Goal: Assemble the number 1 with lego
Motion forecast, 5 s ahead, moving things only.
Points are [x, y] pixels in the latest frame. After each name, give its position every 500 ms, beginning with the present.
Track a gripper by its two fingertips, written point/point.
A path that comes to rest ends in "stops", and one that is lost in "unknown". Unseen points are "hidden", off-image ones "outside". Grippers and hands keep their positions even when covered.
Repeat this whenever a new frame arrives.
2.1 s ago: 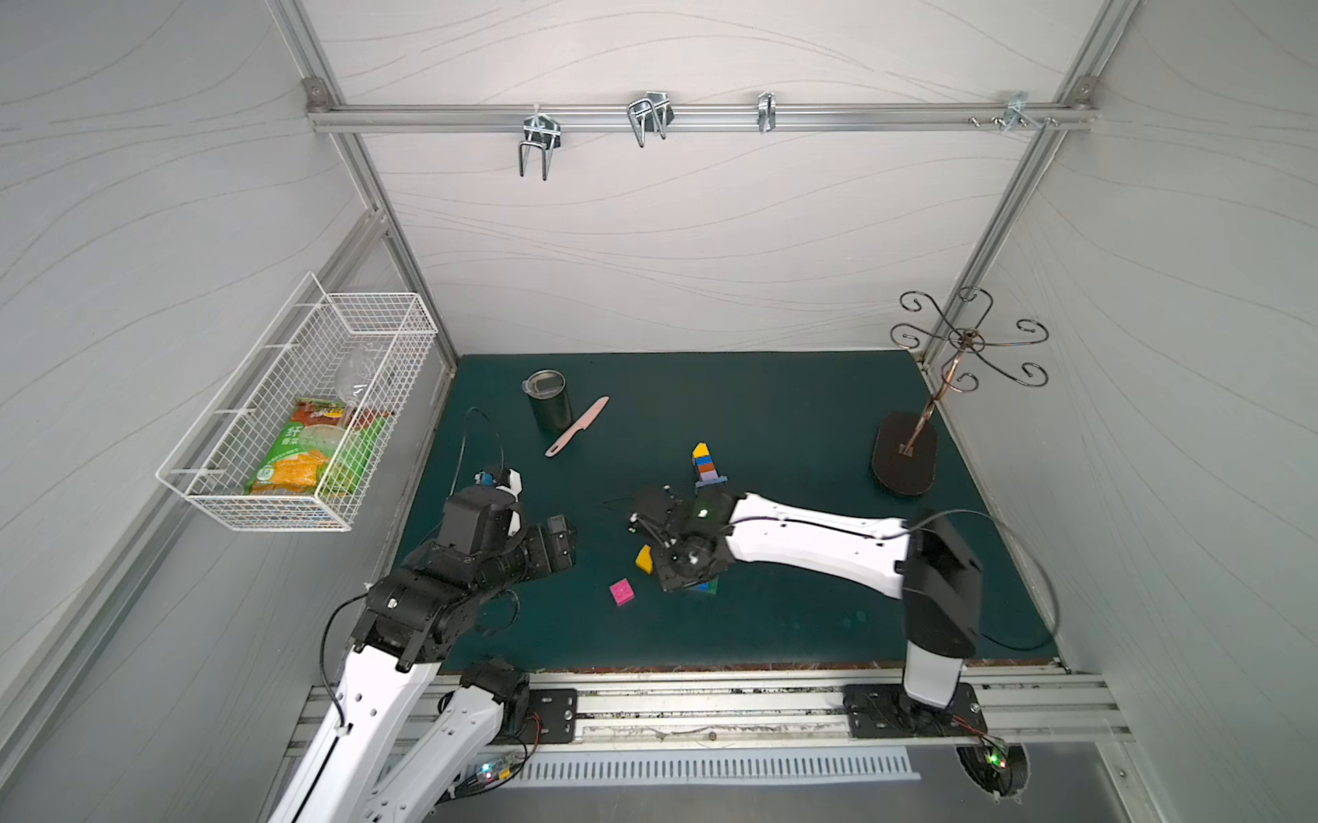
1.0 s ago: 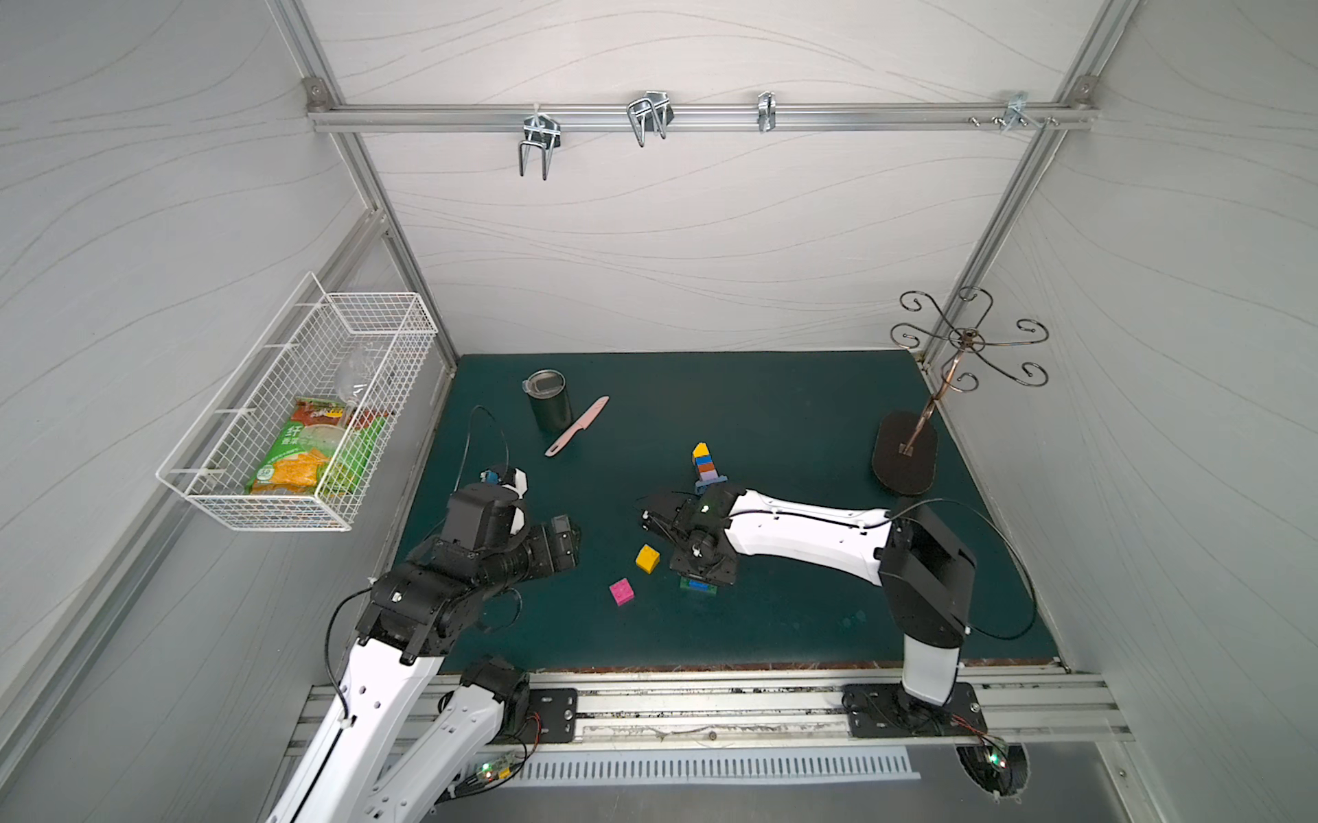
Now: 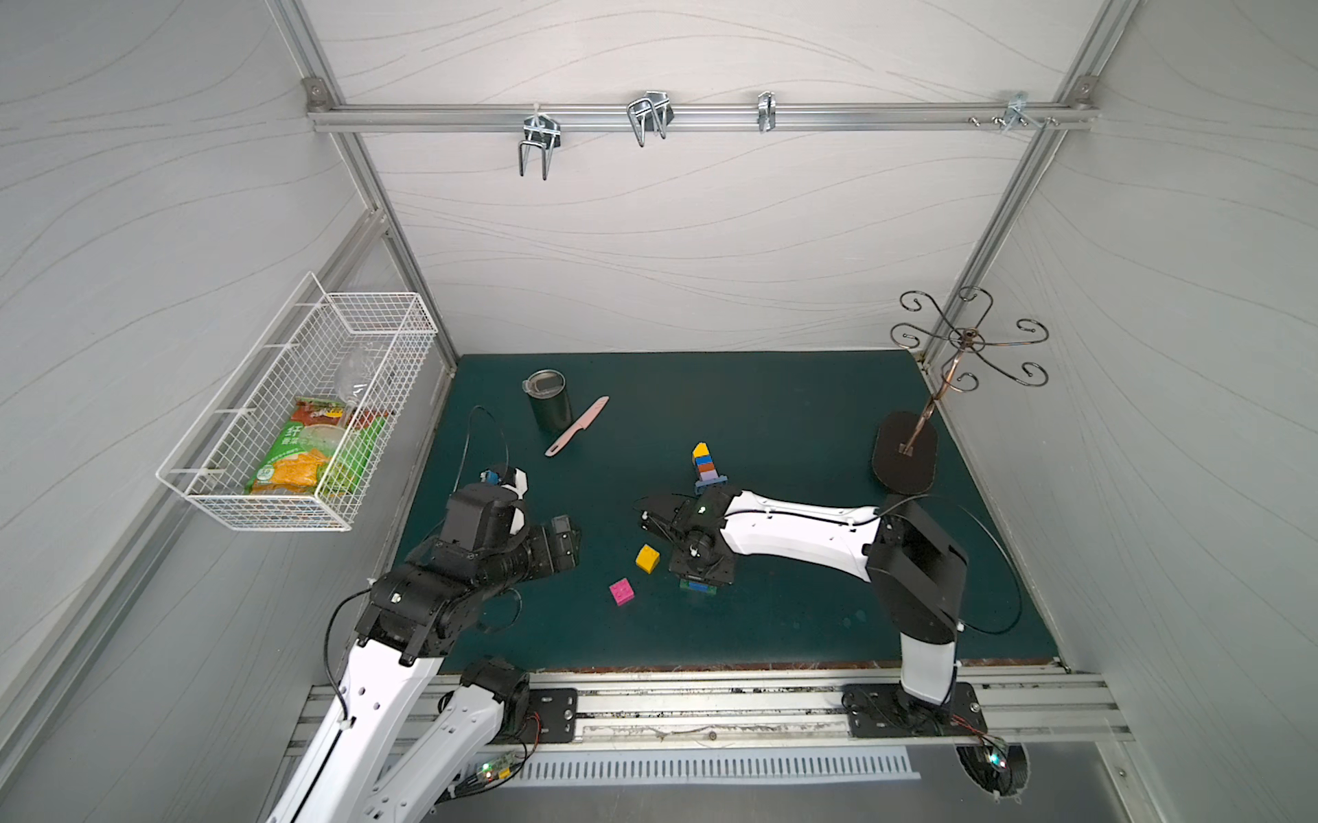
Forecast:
left gripper: [575, 527]/[579, 558] [575, 527]/[579, 558] [576, 527]/[581, 558] [578, 524]/[582, 556] [584, 521]/[588, 554] [591, 540]/[601, 563] [598, 571]/[618, 580] [605, 603]/[634, 597] [607, 603]/[631, 597] [607, 601]/[630, 595] [644, 582]/[667, 580]
right gripper: [686, 576]/[713, 582] [686, 576]/[713, 582] [684, 572]/[714, 575] [681, 579]/[713, 577] [674, 566]/[711, 565] [707, 539]/[708, 570] [722, 545]/[723, 573] [737, 551]/[739, 576] [736, 551]/[738, 576] [740, 550]/[742, 574] [759, 549]/[760, 574]

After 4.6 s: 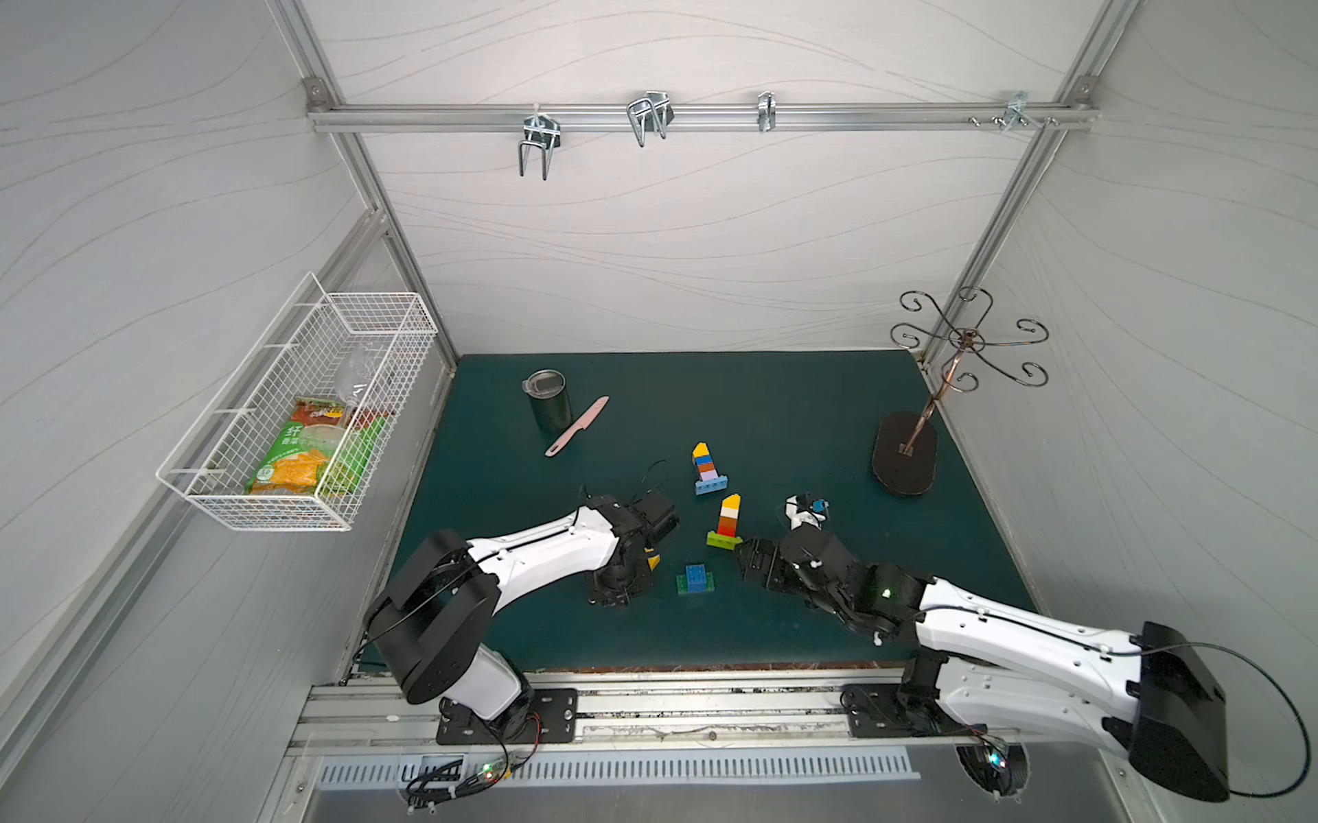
left gripper: [607, 601]/[630, 595] [653, 577]/[676, 576] [676, 575]/[699, 577] stops
right gripper: [741, 549]/[743, 574] [763, 549]/[764, 574] stops

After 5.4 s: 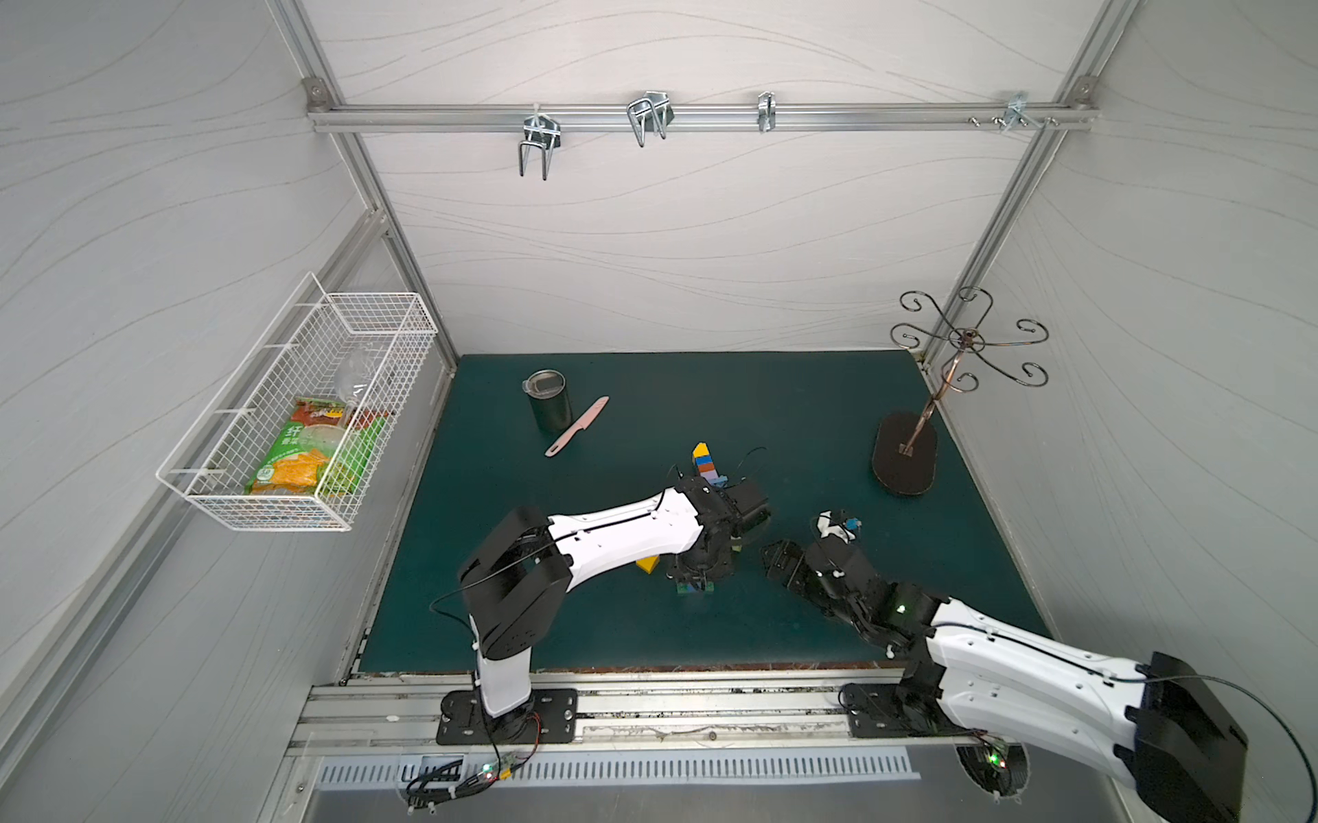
left gripper: [684, 578]/[706, 580] [684, 577]/[706, 578] [684, 576]/[706, 576] [684, 574]/[706, 576] [678, 578]/[713, 580] [669, 568]/[711, 568] [629, 533]/[640, 561] [605, 535]/[607, 570] [591, 558]/[614, 559] [599, 568]/[638, 547] [626, 563]/[663, 548]
right gripper: [768, 549]/[766, 572] [767, 549]/[766, 572] [766, 549]/[766, 572] [766, 551]/[766, 574] [764, 551]/[764, 574] [755, 560]/[755, 583] [737, 568]/[739, 591] [717, 573]/[720, 593] [722, 566]/[725, 587] [737, 558]/[738, 581] [753, 556]/[753, 578]

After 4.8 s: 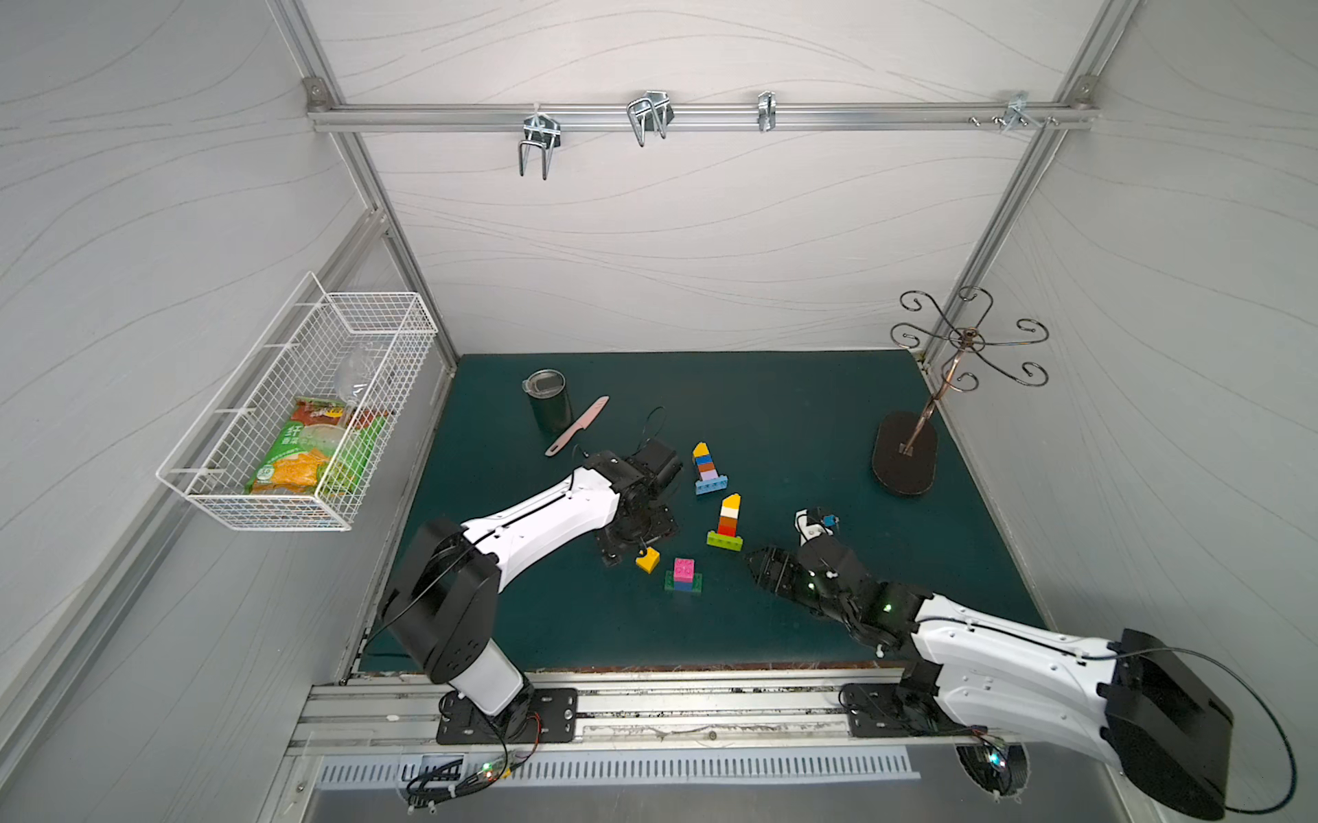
left gripper: [624, 560]/[661, 543] [628, 566]/[663, 553] [630, 570]/[662, 558] [631, 570]/[658, 562] [632, 570]/[655, 562] [631, 570]/[654, 562] [630, 568]/[652, 560] [628, 556]/[651, 550] [663, 561]/[685, 562] [671, 567]/[694, 570] [671, 572]/[694, 574]

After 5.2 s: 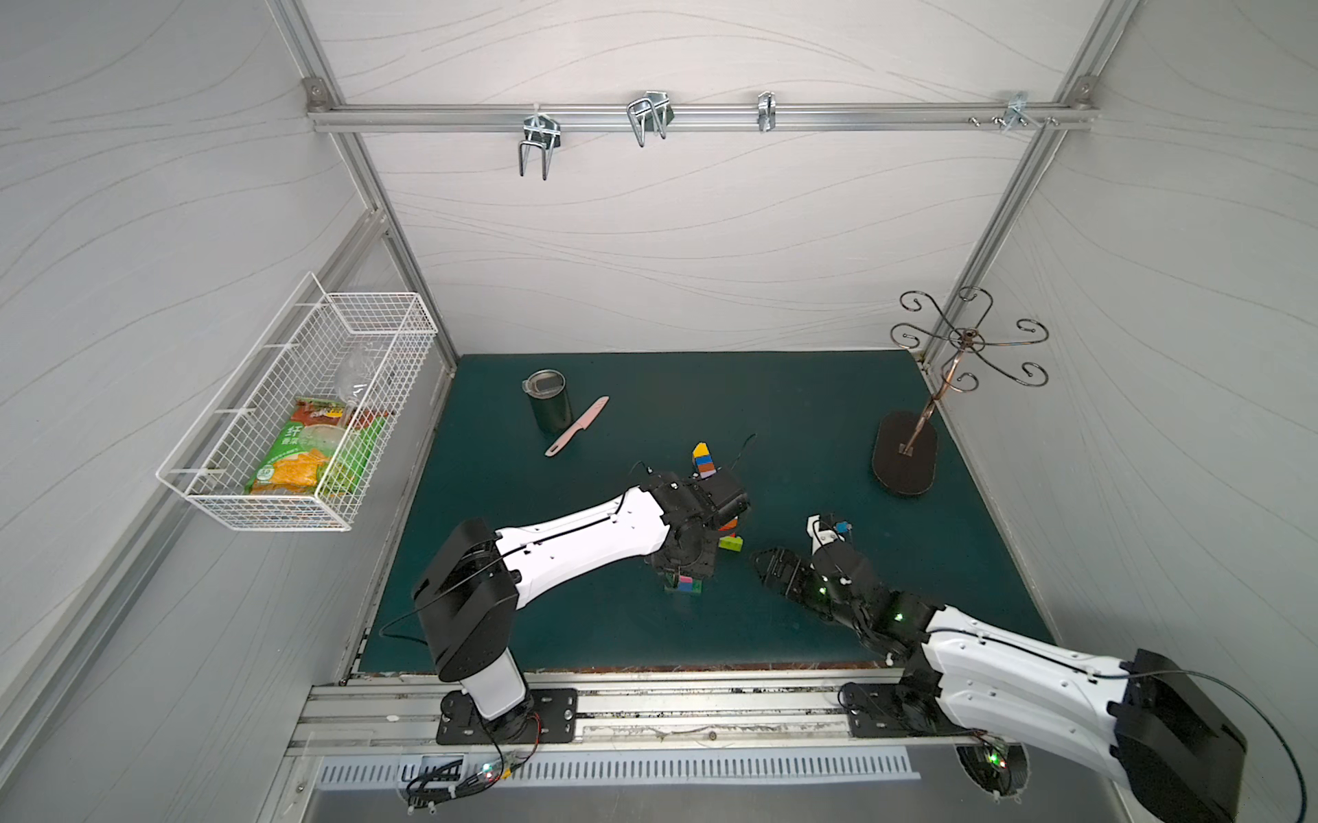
left gripper: [671, 574]/[694, 576] [672, 574]/[694, 576] [673, 572]/[696, 574] [673, 573]/[696, 575] [673, 574]/[696, 576] [673, 574]/[696, 576] [672, 575]/[699, 578] [689, 536]/[697, 561] [649, 528]/[648, 565] [612, 543]/[610, 580] [608, 553]/[604, 591]
right gripper: [754, 556]/[756, 578] [753, 557]/[755, 578] [752, 556]/[754, 578] [752, 556]/[754, 578] [752, 556]/[755, 578] [752, 556]/[756, 579] [751, 557]/[760, 584] [738, 571]/[757, 602] [711, 574]/[741, 606] [694, 578]/[727, 605] [692, 580]/[698, 603]

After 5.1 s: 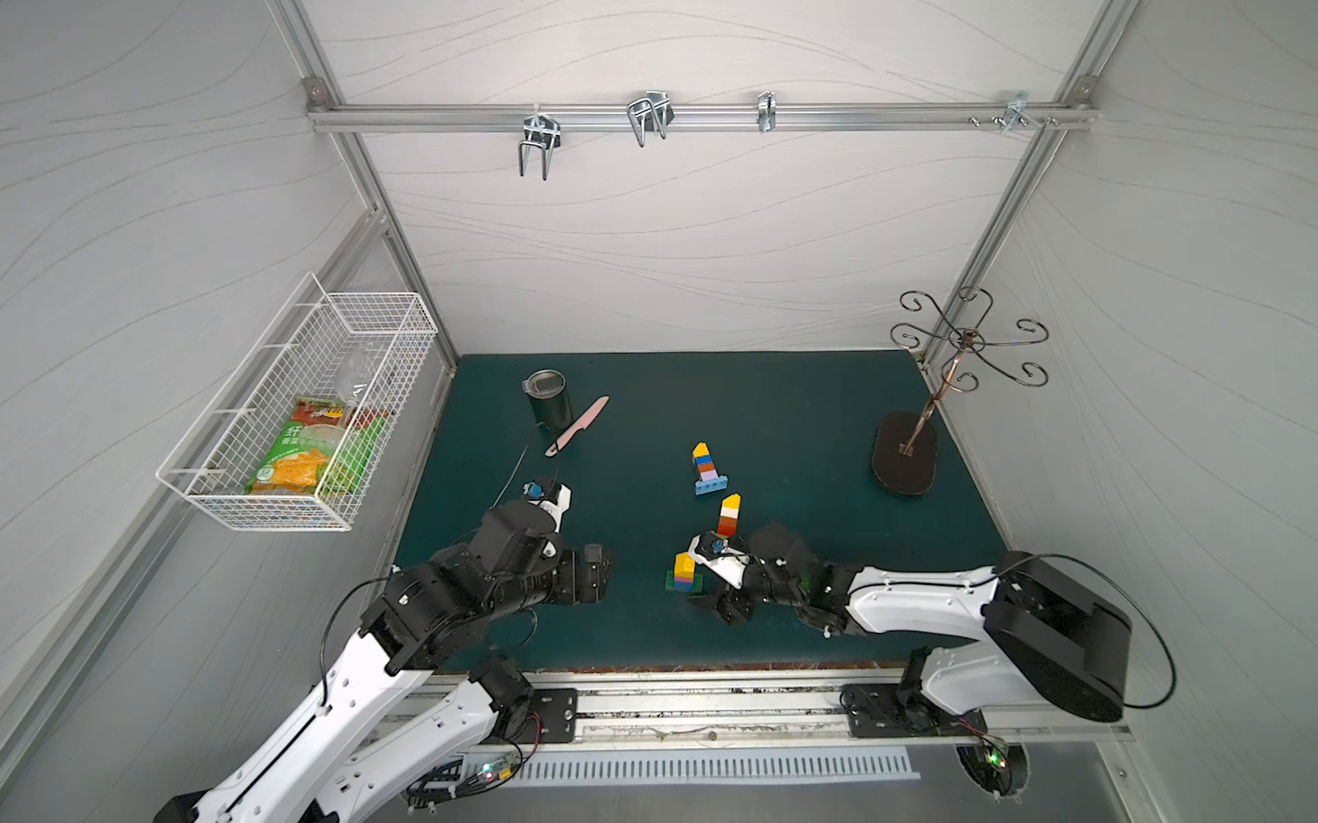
pink lego brick: [684, 572] [684, 572] [688, 556] [686, 552] [682, 545] [678, 535] [678, 539] [673, 539] [667, 535] [659, 521] [661, 521]
yellow lego brick: [684, 564] [684, 566] [690, 539] hidden hidden [675, 521] [673, 525] [671, 524] [667, 519] [659, 506] [661, 506]
blue lego brick: [684, 578] [684, 578] [688, 570] [686, 567] [684, 558] [682, 551] [682, 553] [675, 552] [667, 548] [659, 533] [661, 533]
dark green long lego brick: [684, 584] [684, 584] [686, 574] [686, 572] [686, 570] [684, 566] [684, 566] [678, 564] [670, 559] [659, 549] [661, 549]
left gripper: [607, 556]/[603, 593] [612, 558]/[607, 595] [616, 558]/[610, 593] [617, 558]/[611, 593] [618, 558]/[612, 593] [618, 558]/[612, 593] [614, 562]/[607, 597] [609, 562]/[604, 597] [605, 561]/[600, 596] [603, 548]/[597, 584] [599, 506]/[597, 537]
right gripper: [692, 580]/[692, 603] [692, 570]/[696, 593] [686, 547]/[694, 566] [672, 546]/[691, 555] [651, 537]/[680, 545] [640, 512]/[667, 521] [675, 539]/[688, 558] [677, 552]/[688, 569] [675, 560]/[685, 577] [691, 543]/[699, 563] [801, 504]/[803, 531]

